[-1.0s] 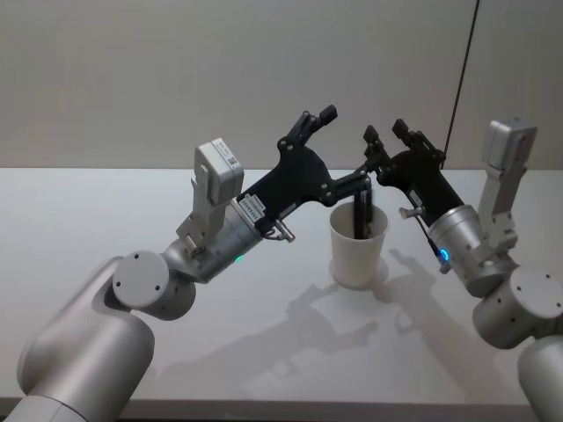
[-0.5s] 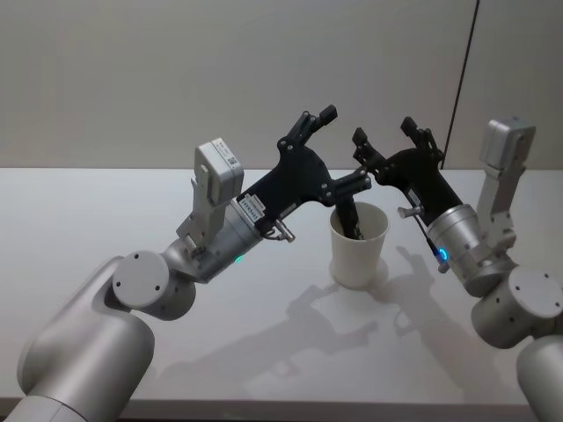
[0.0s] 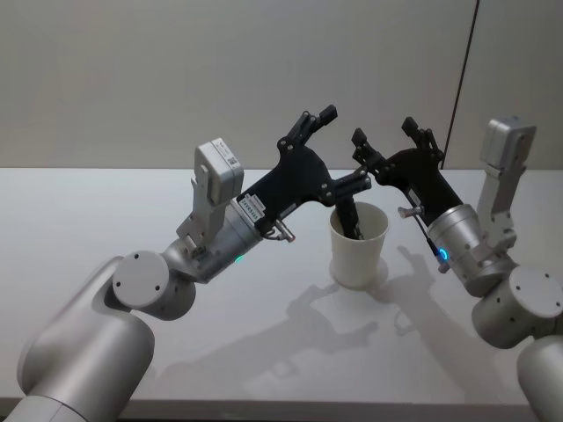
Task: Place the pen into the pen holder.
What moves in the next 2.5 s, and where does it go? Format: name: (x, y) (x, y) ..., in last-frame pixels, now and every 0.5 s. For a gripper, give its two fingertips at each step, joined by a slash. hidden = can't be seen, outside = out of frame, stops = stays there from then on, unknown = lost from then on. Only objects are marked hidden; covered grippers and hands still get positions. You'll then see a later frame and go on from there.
left gripper: (333, 111)/(368, 165) (324, 115)/(365, 161) (315, 119)/(363, 157) (295, 131)/(347, 165) (275, 142)/(331, 173) (260, 149)/(319, 180)
right gripper: (358, 131)/(408, 120) (374, 140)/(425, 129) (391, 149)/(442, 138) (416, 166)/(471, 154) (438, 182)/(496, 169) (452, 196)/(514, 181)

